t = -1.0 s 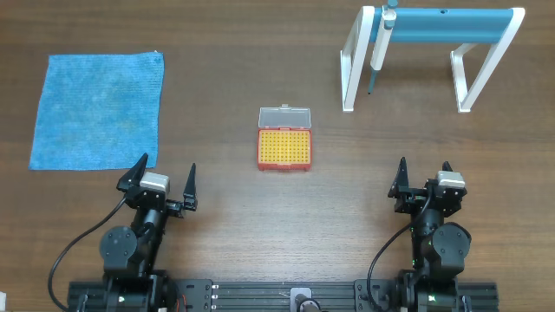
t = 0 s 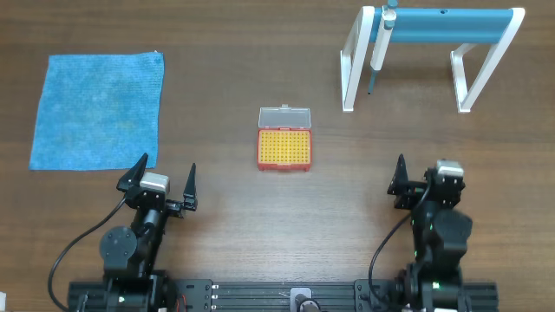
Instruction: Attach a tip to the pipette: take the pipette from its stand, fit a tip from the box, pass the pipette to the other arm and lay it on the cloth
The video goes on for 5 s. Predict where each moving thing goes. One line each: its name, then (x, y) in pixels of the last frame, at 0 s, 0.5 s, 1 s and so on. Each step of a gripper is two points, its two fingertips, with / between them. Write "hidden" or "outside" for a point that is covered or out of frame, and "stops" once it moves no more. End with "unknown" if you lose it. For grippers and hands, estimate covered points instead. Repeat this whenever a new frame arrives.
white and blue pipette: (382, 43) (382, 43) (387, 42) (377, 50) (335, 73) (292, 96) (279, 108) (286, 112) (292, 115) (311, 121) (310, 130)
yellow pipette tip: (278, 144) (278, 144) (278, 144) (278, 144) hidden hidden hidden hidden (307, 182) (304, 193) (300, 208)
robot's left gripper: (147, 151)/(192, 161) (147, 151)/(191, 161) (147, 151)/(191, 161) (147, 151)/(191, 161) (147, 151)/(191, 161) (147, 151)/(191, 161) (147, 151)/(191, 161) (147, 151)/(191, 161) (147, 151)/(191, 161) (152, 151)/(195, 162) (201, 161)/(189, 153)
robot's right gripper: (404, 155)/(440, 159) (371, 62)/(406, 61) (384, 50)/(389, 50) (380, 50)/(385, 49) (272, 118)/(276, 114) (265, 112)/(268, 109) (266, 113)/(270, 110) (266, 114)/(269, 111) (269, 98)/(273, 94) (295, 135)/(298, 132) (293, 144)/(297, 143)

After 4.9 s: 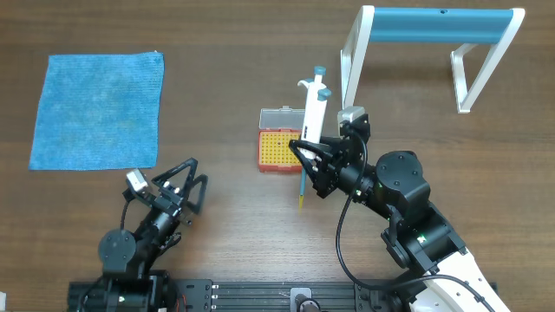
white and blue pipette: (312, 127) (302, 143) (300, 143) (262, 124) (83, 90) (99, 101) (96, 107) stops
yellow pipette tip: (301, 204) (296, 224) (296, 224) (287, 192) hidden hidden (78, 165) stops
robot's left gripper: (204, 172)/(193, 158) (301, 83)/(305, 86) (318, 120)/(313, 139) (261, 101)/(264, 98) (82, 79)/(89, 78) (98, 87)/(105, 87) (65, 72)/(104, 68) (128, 162)/(180, 164) (135, 217)/(179, 211) (123, 146)/(171, 150) (139, 155)/(181, 155)
robot's right gripper: (294, 143)/(298, 141) (284, 159)/(287, 157) (283, 161)/(285, 159) (297, 152)/(318, 145) (299, 144)/(318, 150) (299, 136)/(316, 144) (308, 128)/(328, 133) (392, 180)/(439, 171) (395, 210)/(438, 205) stops

